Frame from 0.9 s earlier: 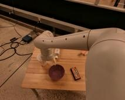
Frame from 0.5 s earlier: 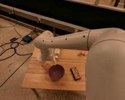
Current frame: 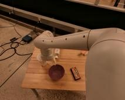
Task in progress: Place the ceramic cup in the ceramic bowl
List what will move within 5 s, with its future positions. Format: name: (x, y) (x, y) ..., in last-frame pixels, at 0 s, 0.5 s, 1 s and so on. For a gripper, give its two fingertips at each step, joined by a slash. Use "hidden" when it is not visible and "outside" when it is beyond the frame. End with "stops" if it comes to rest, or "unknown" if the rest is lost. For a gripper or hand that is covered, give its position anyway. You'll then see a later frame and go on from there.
robot's right gripper: (44, 66)/(56, 64) (44, 66)/(56, 64) (44, 66)/(56, 64) (44, 65)/(56, 64) (45, 62)/(56, 60) (43, 59)/(54, 57) (42, 58)/(53, 56) (43, 57)/(53, 56) (44, 59)/(53, 58) (48, 60)/(49, 60) (48, 58)/(49, 58)

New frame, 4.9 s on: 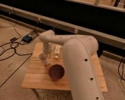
white cup: (44, 59) (46, 60) (49, 61) (53, 63) (55, 65) (56, 67) (57, 69) (56, 70) (56, 71) (54, 71) (55, 71)
robot's right gripper: (48, 59)/(49, 58) (51, 59)/(52, 58) (54, 61)/(55, 61) (58, 63)/(59, 63) (59, 65)/(60, 65) (61, 67)/(61, 67) (57, 70)/(65, 69) (52, 72)/(65, 69) (51, 72)/(65, 69) (50, 71)/(63, 67) (51, 70)/(65, 66)

